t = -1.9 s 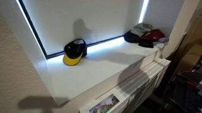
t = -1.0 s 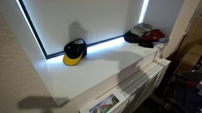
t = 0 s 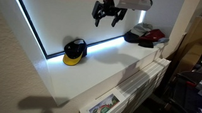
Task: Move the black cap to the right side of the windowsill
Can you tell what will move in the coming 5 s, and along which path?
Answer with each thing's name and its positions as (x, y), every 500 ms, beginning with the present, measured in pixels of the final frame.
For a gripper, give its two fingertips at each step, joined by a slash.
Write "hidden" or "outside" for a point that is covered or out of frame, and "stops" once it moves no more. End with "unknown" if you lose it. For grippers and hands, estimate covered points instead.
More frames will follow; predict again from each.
gripper: (111, 25)/(96, 25) (98, 14)/(83, 8) (94, 36)/(81, 34) (93, 36)/(80, 34) (87, 49)/(76, 47) (87, 49)/(77, 46) (89, 53)/(80, 49) (89, 52)/(80, 48) (89, 51)/(80, 47) (90, 55)/(82, 51) (89, 55)/(81, 50)

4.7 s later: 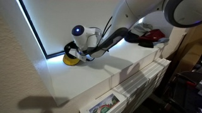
black cap with yellow brim: (75, 52) (75, 52) (75, 52) (75, 52) (76, 51) (79, 45) (83, 39) (91, 25) (103, 15) (117, 8) (129, 5)
gripper: (90, 56)/(82, 51) (85, 51)/(76, 47) (85, 53)/(76, 48) (84, 53)/(76, 49) (83, 53)/(80, 51) (83, 52)/(82, 52) (86, 43)/(85, 43) (95, 20)/(94, 20) (109, 10)/(108, 10) (122, 5)/(122, 4) (133, 1)/(133, 1)

